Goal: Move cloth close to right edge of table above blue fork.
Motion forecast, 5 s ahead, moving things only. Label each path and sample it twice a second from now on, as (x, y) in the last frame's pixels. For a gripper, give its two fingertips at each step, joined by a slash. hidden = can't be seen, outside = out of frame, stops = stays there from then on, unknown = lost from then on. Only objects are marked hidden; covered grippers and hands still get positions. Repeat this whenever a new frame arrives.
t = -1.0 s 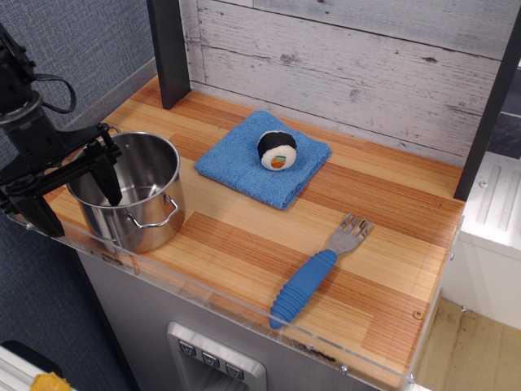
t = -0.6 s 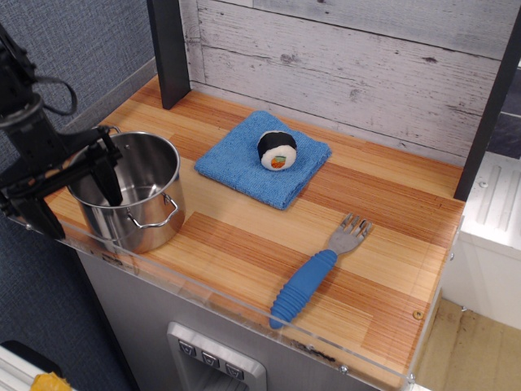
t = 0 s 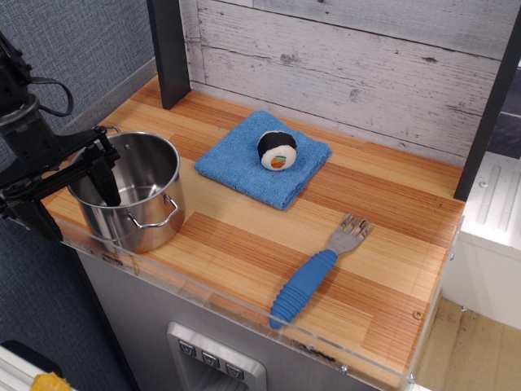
blue cloth: (263, 159) (263, 159) (263, 159) (263, 159) (263, 159) (263, 159) (265, 159) (272, 160) (290, 167) (315, 179) (346, 197)
plush sushi roll: (278, 151) (278, 151) (278, 151) (278, 151) (278, 151) (289, 148) (298, 147) (307, 150) (331, 160) (356, 173) (389, 191)
blue-handled fork: (321, 269) (321, 269) (321, 269) (321, 269) (321, 269) (321, 269) (321, 269) (321, 269) (321, 269) (323, 270) (333, 276)
black robot gripper: (57, 240)/(115, 204) (61, 222)/(119, 187) (82, 177)/(138, 135) (168, 147)/(218, 108) (223, 162)/(271, 132) (226, 167)/(272, 139) (230, 171)/(274, 147) (237, 176)/(282, 156) (254, 182)/(304, 168) (276, 192)/(329, 179) (304, 205)/(361, 195)

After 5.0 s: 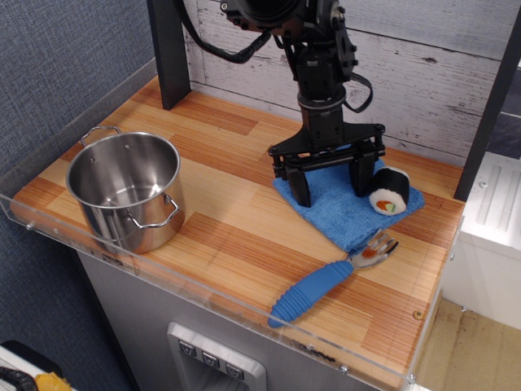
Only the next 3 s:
blue cloth: (346, 197) (354, 215) (341, 220) stops
plush sushi roll: (389, 191) (396, 208) (372, 215) (363, 214) stops
blue-handled fork: (333, 276) (344, 287) (350, 294) stops
black robot gripper: (304, 205)/(361, 195) (309, 223)/(369, 209) (291, 206)/(352, 184) (286, 176)/(348, 149) (284, 165)/(347, 135) (282, 154)/(346, 121) (281, 147)/(345, 112)

